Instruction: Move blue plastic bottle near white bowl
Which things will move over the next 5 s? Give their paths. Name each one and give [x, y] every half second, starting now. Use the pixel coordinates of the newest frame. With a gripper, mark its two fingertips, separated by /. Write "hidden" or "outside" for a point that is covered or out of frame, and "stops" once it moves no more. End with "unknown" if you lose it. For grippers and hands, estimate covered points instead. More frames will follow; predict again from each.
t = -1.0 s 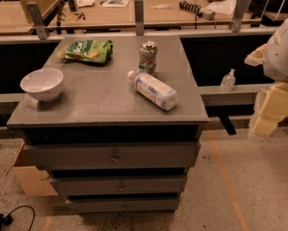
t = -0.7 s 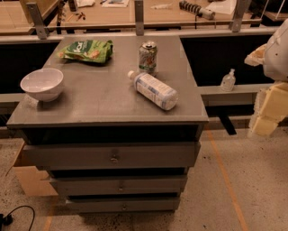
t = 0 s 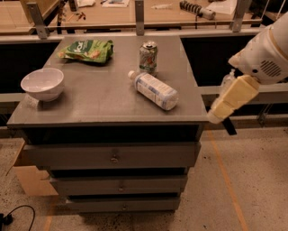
plastic bottle with blue and white label: [154, 91] [154, 91] [154, 91] [154, 91] [154, 91] [154, 91] [150, 89] [139, 86] [121, 79] [105, 80] [97, 83]
robot gripper: [212, 119]/[230, 61] [195, 111]/[221, 65] [179, 104]/[213, 69] [163, 101]/[202, 73] [149, 107]/[187, 78] [144, 107]/[177, 81] [143, 102]/[164, 83] [135, 96]/[151, 80] [120, 89]/[133, 73] [106, 89]/[118, 73] [99, 92]/[110, 76]

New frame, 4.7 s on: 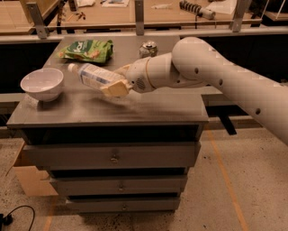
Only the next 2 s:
plastic bottle with blue and white label: [100, 80] [96, 84] [94, 88] [95, 90] [95, 93]
robot gripper: [102, 89]/[112, 73] [97, 93]/[108, 77] [98, 97]/[113, 75] [101, 99]/[123, 71] [104, 102]/[132, 66]

